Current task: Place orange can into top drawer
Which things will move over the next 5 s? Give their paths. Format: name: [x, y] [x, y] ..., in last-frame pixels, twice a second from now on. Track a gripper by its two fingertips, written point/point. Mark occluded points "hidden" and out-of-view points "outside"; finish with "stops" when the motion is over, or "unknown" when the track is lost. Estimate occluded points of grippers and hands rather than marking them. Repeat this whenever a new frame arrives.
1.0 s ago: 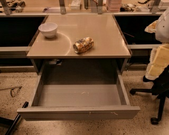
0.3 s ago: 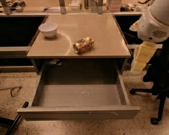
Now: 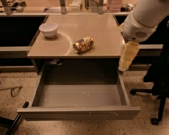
robot gripper: [122, 69]/[119, 28] [115, 66]/[112, 27] [109, 62]/[105, 26] [102, 59]/[98, 25] [97, 57]/[92, 26] [91, 55]/[86, 27] [89, 55]/[84, 29] [87, 56]/[83, 31] [86, 56]/[82, 33] [83, 54]/[81, 37] [82, 52]/[81, 39]

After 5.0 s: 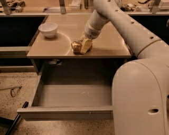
orange can: [82, 46] [82, 46] [85, 47] [85, 60] [86, 73] [86, 75] [85, 83] [84, 90] stops
robot gripper: [82, 52]/[81, 39] [83, 52]/[82, 39] [87, 53]/[86, 39] [87, 66]/[86, 53] [88, 79]/[87, 67] [88, 81]/[87, 69] [87, 89]/[87, 77] [84, 97]/[85, 85] [84, 97]/[85, 85] [85, 96]/[86, 85] [85, 98]/[87, 81]

